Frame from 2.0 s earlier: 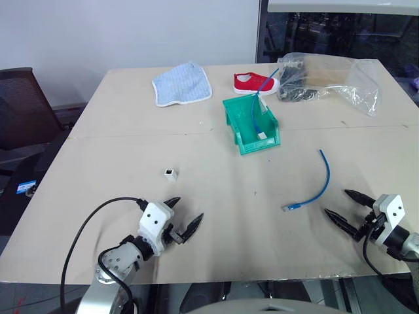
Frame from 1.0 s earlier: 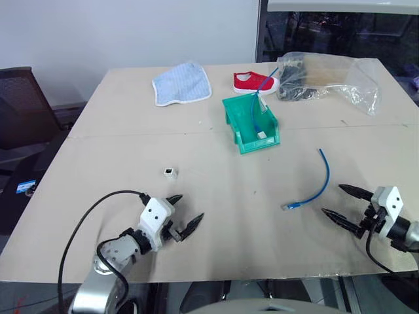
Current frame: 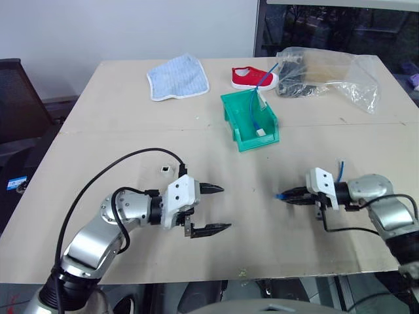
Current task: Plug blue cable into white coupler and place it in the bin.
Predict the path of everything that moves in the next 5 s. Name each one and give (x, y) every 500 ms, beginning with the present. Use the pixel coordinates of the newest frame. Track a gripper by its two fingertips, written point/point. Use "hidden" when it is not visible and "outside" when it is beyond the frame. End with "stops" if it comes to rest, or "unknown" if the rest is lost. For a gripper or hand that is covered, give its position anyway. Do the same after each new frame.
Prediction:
blue network cable: (316, 191) (294, 170) (291, 170) (290, 169) (292, 167) (300, 158) (305, 159) (304, 155) (302, 149) stops
small white coupler: (168, 171) (168, 171) hidden hidden hidden hidden hidden hidden hidden (172, 168) (179, 165)
left gripper: (225, 190)/(232, 224) (225, 172)/(231, 202) (242, 164)/(244, 189) (254, 168)/(254, 186) (260, 173)/(260, 176) (268, 166)/(267, 169) (264, 160)/(267, 168) (238, 148)/(252, 169) (175, 156)/(203, 168) (154, 171)/(181, 173) (172, 163)/(186, 164)
right gripper: (280, 194)/(281, 199) (269, 170)/(265, 183) (293, 173)/(280, 197) (303, 183)/(285, 203) (295, 182)/(278, 198) (276, 157)/(266, 169) (277, 155)/(274, 159) (275, 151)/(272, 155) (272, 146)/(269, 150) (268, 146)/(265, 150) (268, 149)/(265, 153)

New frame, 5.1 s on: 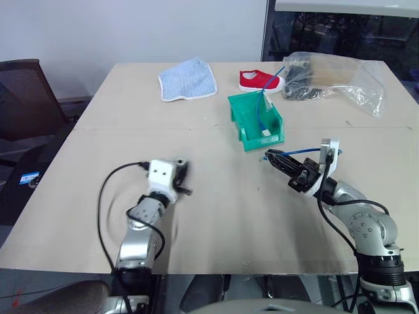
blue network cable: (301, 151) (301, 152) (300, 161) (299, 162) (297, 161) (291, 156) (288, 156) (287, 154) (284, 123) (265, 82) (245, 81)
small white coupler: (180, 164) (259, 187) (261, 190) (261, 191) (261, 192) (261, 190) (262, 189) (260, 184) (253, 158) (244, 124) (235, 124)
left gripper: (176, 162)/(187, 162) (262, 184)/(264, 194) (265, 188)/(265, 199) (265, 189)/(266, 199) (265, 189)/(266, 200) (264, 188)/(266, 199) (266, 188)/(267, 198) (261, 178)/(265, 194) (232, 146)/(246, 169) (199, 120)/(224, 137) (197, 119)/(222, 134)
right gripper: (268, 150)/(265, 154) (258, 167)/(257, 173) (261, 179)/(261, 186) (260, 181)/(260, 188) (259, 183)/(259, 189) (257, 181)/(258, 187) (258, 179)/(259, 184) (259, 172)/(259, 176) (255, 142)/(255, 147) (247, 95)/(247, 101) (254, 72)/(250, 83)

